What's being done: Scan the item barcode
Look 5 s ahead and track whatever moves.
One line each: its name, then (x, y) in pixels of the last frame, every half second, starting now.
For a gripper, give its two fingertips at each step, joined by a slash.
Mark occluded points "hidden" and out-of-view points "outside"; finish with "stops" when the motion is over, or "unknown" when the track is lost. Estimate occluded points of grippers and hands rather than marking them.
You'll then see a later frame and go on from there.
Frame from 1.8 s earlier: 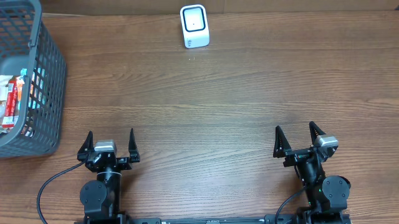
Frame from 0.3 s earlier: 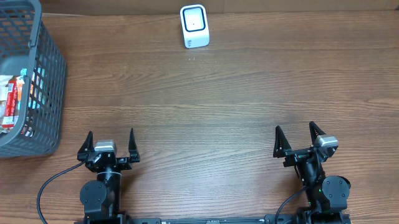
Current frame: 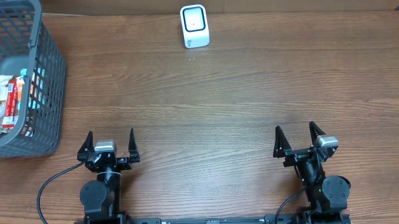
robot's left gripper: (96, 132)/(130, 131) (96, 132)/(130, 131) (96, 132)/(130, 131) (96, 132)/(130, 131) (96, 132)/(130, 131) (96, 132)/(130, 131) (96, 131)/(131, 130) (95, 124)/(134, 132) (13, 93)/(82, 100) outside outside/(17, 30)

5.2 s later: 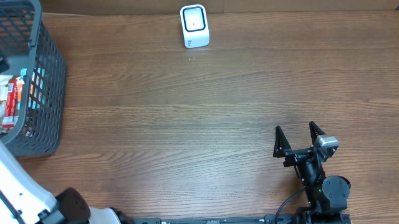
teal packet: (31, 87) (31, 87) (31, 87) (31, 87) (31, 88) (29, 88) (28, 87) hidden (68, 36) (174, 65) (229, 97)
small orange packet: (24, 89) (24, 89) (24, 89) (24, 89) hidden hidden hidden hidden (60, 39) (156, 50) hidden
robot's left gripper: outside outside/(5, 73) outside/(24, 78) (10, 96)/(40, 84) (24, 99)/(51, 88) (33, 99)/(48, 92) (10, 84)/(27, 76) outside (70, 50)/(94, 47) (173, 70)/(192, 74) (226, 99)/(242, 104)

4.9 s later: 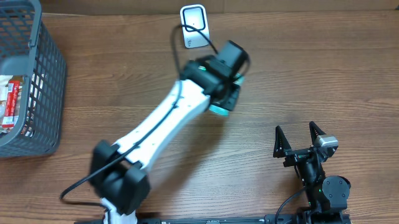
teal packet: (227, 95) (238, 102) (247, 110) (246, 110) (246, 110) (246, 110) (246, 110) (246, 110) (246, 110) (247, 109) (245, 105)
robot's left gripper: (217, 96)/(233, 101) (241, 103)/(257, 108) (237, 108)/(253, 113) (230, 106)/(258, 116) (238, 100)/(256, 106) (241, 102)/(253, 106) (245, 103)/(252, 106) (239, 99)/(249, 104) (229, 98)/(258, 110) (235, 107)/(252, 114) (239, 107)/(250, 112)

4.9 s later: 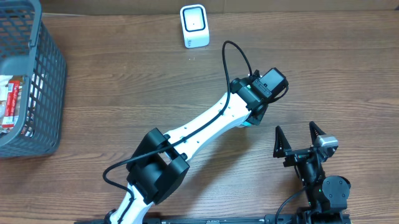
teal packet: (247, 108) (235, 96) (234, 102) (240, 114) (238, 123) stops
green-lidded jar: (241, 115) (242, 115) (248, 116) (259, 120) (266, 122) stops
robot's left gripper: (239, 107)/(250, 112) (226, 99)/(235, 102) (216, 98)/(224, 100) (238, 118)/(245, 120) (229, 121)/(255, 125) (224, 119)/(250, 124) (170, 60)/(202, 63) (1, 31)/(46, 19) outside outside/(21, 90) (0, 106)/(31, 94)

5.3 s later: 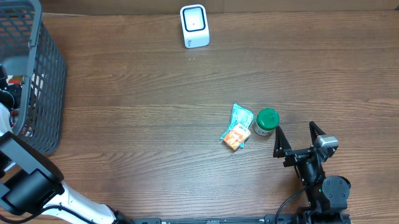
beige snack pouch: (11, 105) (11, 105) (19, 101) (15, 98) (13, 68) (32, 52) (133, 88) (174, 124) (177, 127) (181, 129) (184, 132)
red stick packet: (11, 103) hidden (17, 100) (12, 98) (13, 73) (33, 59) (128, 87) (171, 128) (176, 128) (180, 128) (184, 129)
robot's left gripper: outside/(31, 92) (12, 108)/(42, 99) (27, 107)/(35, 104) (26, 99)/(27, 99) outside (31, 50)/(32, 50) (135, 89)/(136, 89) (173, 125)/(174, 125) (187, 133)/(188, 133) (187, 133)/(191, 133) (179, 131)/(199, 132)

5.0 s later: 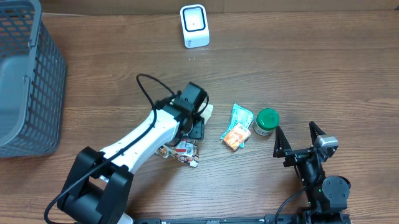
robot's left gripper: (179, 131)/(199, 132) (155, 124)/(175, 125) (138, 131)/(157, 129) (149, 140)/(167, 138) (140, 135)/(158, 134) (111, 120)/(142, 114) stops
robot's right gripper: (279, 128)/(310, 123) (279, 128)/(310, 123) (279, 128)/(310, 123) (279, 128)/(310, 123) (279, 128)/(310, 123) (279, 128)/(310, 123) (278, 128)/(310, 123) (277, 128)/(308, 122) (292, 132)/(327, 122) (293, 120)/(327, 115) (269, 106)/(271, 106)

